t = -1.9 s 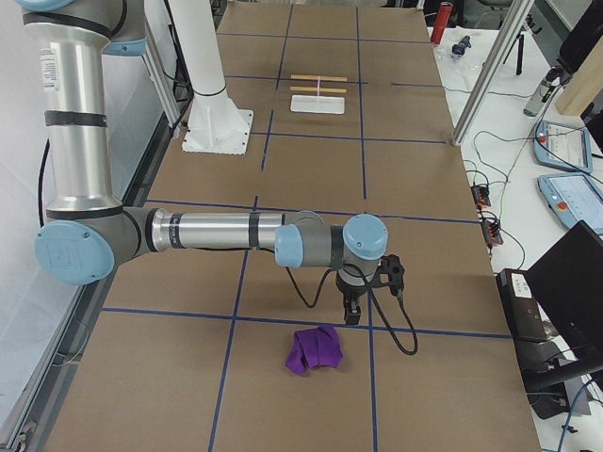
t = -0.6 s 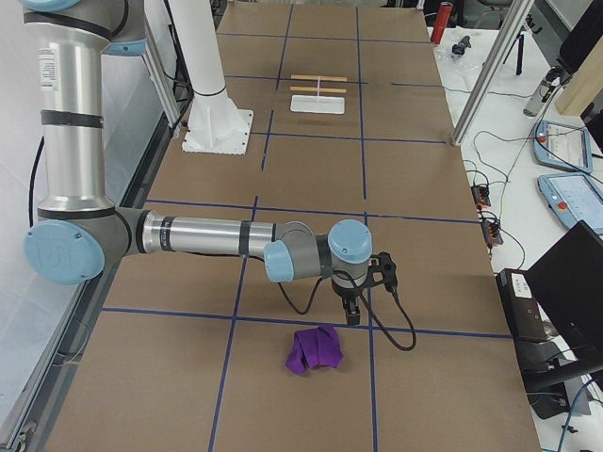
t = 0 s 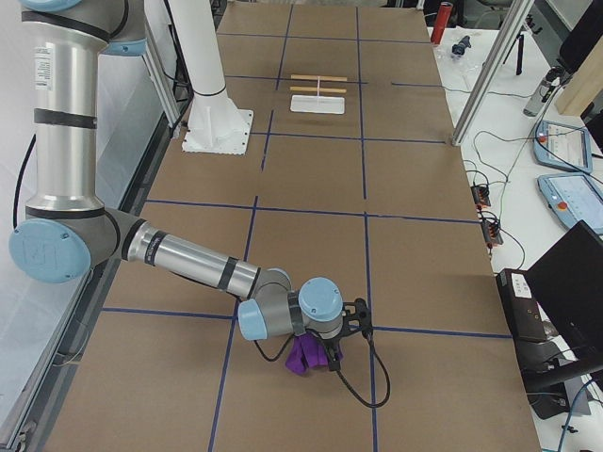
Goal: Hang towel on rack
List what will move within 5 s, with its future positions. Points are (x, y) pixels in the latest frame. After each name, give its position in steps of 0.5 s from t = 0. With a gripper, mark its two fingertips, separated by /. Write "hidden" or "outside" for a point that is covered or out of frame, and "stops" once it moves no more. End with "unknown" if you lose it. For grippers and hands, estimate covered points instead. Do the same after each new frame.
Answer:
purple towel: (315, 349) (315, 349) (315, 350) (316, 351) (322, 346) (345, 308) (360, 260) (365, 199) (365, 147) (355, 122) (347, 111)
robot's left gripper: outside outside outside outside outside outside outside outside (358, 15)/(359, 17) (345, 46)/(352, 47) (339, 62)/(350, 62)
robot's right gripper: (327, 327)/(334, 360) (326, 345)/(327, 375) (327, 346)/(326, 371) (328, 342)/(328, 368) (341, 341)/(341, 343) (359, 301)/(359, 301) (375, 231)/(375, 231) (378, 165)/(378, 165) (369, 127)/(369, 127) (357, 101)/(357, 101) (346, 83)/(346, 83)

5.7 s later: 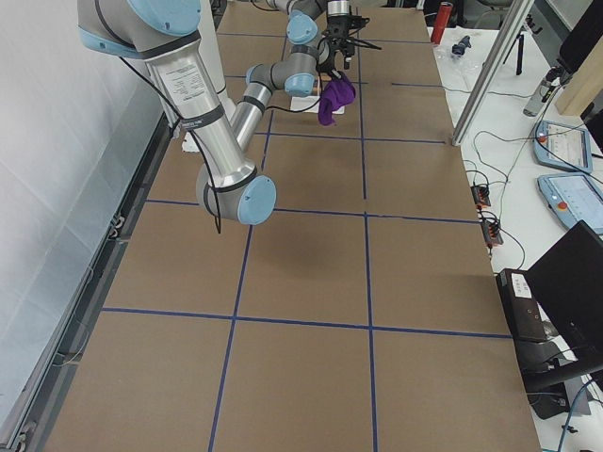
purple towel: (336, 96) (325, 91) (322, 89) (320, 89) (321, 91) (329, 102) (336, 109) (333, 101) (331, 93) stops
robot's left gripper: (332, 70)/(346, 70) (334, 73)/(348, 73) (333, 77)/(346, 78) (329, 82)/(340, 83) (332, 86)/(332, 86) (331, 85)/(331, 85) (331, 83)/(331, 83) (331, 71)/(331, 71) (332, 60)/(332, 60) (333, 53)/(333, 53) (333, 55)/(334, 56)
robot's right gripper: (335, 78)/(335, 78) (323, 69)/(323, 70) (317, 66)/(317, 66) (318, 67)/(318, 67) (317, 66)/(318, 67) (316, 66)/(318, 67) (307, 75)/(321, 87) (326, 107)/(340, 122) (356, 155)/(371, 170) (387, 202)/(407, 220) (389, 220)/(409, 240)

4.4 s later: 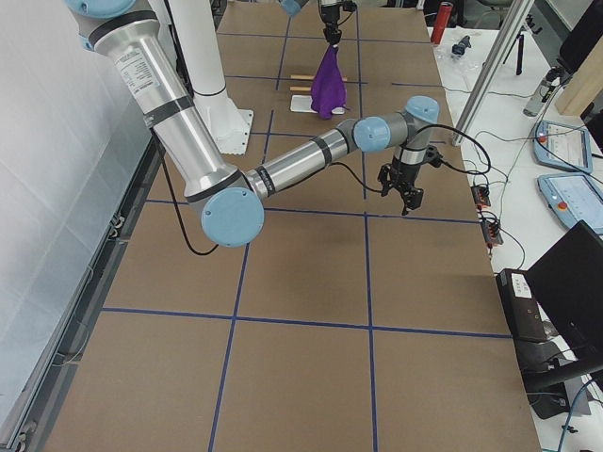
robot's left gripper: (333, 54)/(334, 54) (333, 55)/(333, 55) (331, 49)/(334, 54) (337, 25)/(333, 33) (335, 5)/(330, 14) (323, 4)/(320, 10) (318, 5)/(316, 11) outside outside stops
robot's right gripper: (384, 196)/(403, 214) (390, 218)/(410, 238) (387, 236)/(405, 260) (367, 279)/(378, 310) (339, 303)/(345, 337) (335, 303)/(339, 337) (338, 300)/(343, 333) stops

